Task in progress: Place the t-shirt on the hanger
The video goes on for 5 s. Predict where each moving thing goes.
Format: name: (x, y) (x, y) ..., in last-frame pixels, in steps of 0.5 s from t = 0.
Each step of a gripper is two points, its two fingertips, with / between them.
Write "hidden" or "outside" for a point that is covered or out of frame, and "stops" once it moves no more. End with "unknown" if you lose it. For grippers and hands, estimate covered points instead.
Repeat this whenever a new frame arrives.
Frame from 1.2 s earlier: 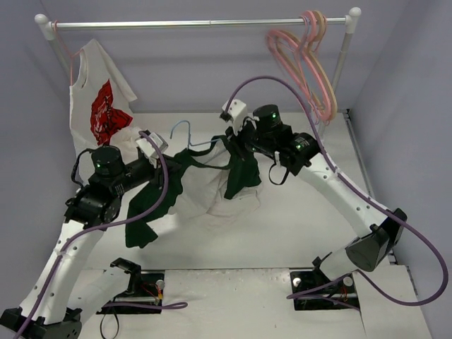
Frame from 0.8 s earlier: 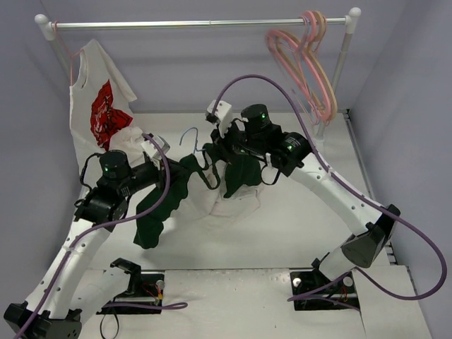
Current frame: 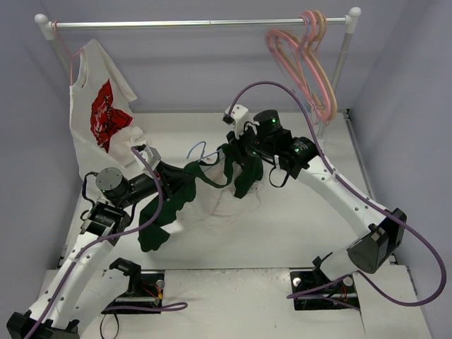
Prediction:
green and white t-shirt: (201, 192) (212, 183) (210, 186) (208, 189) (207, 189) (206, 191) (204, 192) (202, 193) (201, 192) (205, 187) (215, 181)
blue hanger: (208, 161) (210, 155) (208, 155) (208, 157) (209, 157) (211, 159) (213, 161) (214, 163) (213, 163) (210, 154) (211, 147)
robot's left gripper: (192, 172)/(194, 175) (200, 172)/(202, 175) (197, 169)/(199, 171) (196, 170)/(198, 172) (196, 170)/(198, 173) (198, 173)/(200, 175) (199, 173)/(201, 176) (200, 175)/(201, 177) (200, 172)/(201, 175) (186, 163)/(190, 167) (148, 151)/(165, 156)
robot's right gripper: (226, 155)/(227, 153) (222, 143)/(224, 141) (218, 145)/(219, 143) (215, 150)/(220, 143) (248, 138)/(256, 127) (250, 152)/(254, 137) (241, 158)/(243, 141) (240, 156)/(242, 139) (239, 159)/(239, 156) (251, 156)/(251, 152) (253, 154)/(254, 151)

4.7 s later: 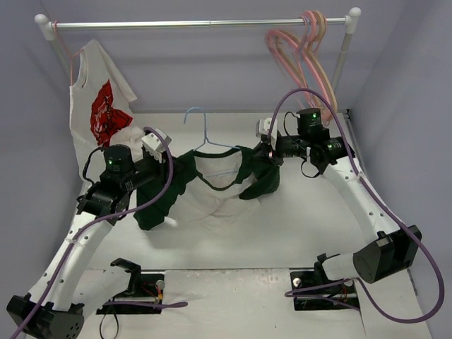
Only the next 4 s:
green and white t-shirt: (206, 185) (218, 176) (215, 126) (214, 106) (225, 113) (221, 116) (202, 122) (206, 129) (204, 132)
blue hanger: (209, 152) (211, 140) (204, 65) (199, 54) (216, 53) (212, 56) (181, 71) stops
robot's left gripper: (178, 160)/(184, 164) (138, 145)/(158, 149) (113, 141)/(136, 140) (111, 146)/(135, 145) (122, 159)/(144, 159) (132, 179)/(152, 179) stops
robot's right gripper: (250, 157)/(251, 153) (253, 150)/(253, 147) (253, 82)/(256, 78) (247, 93)/(249, 89) (250, 106)/(252, 104) (238, 79)/(240, 78) (201, 96)/(204, 95) (187, 108)/(211, 96) (253, 140)/(284, 127)

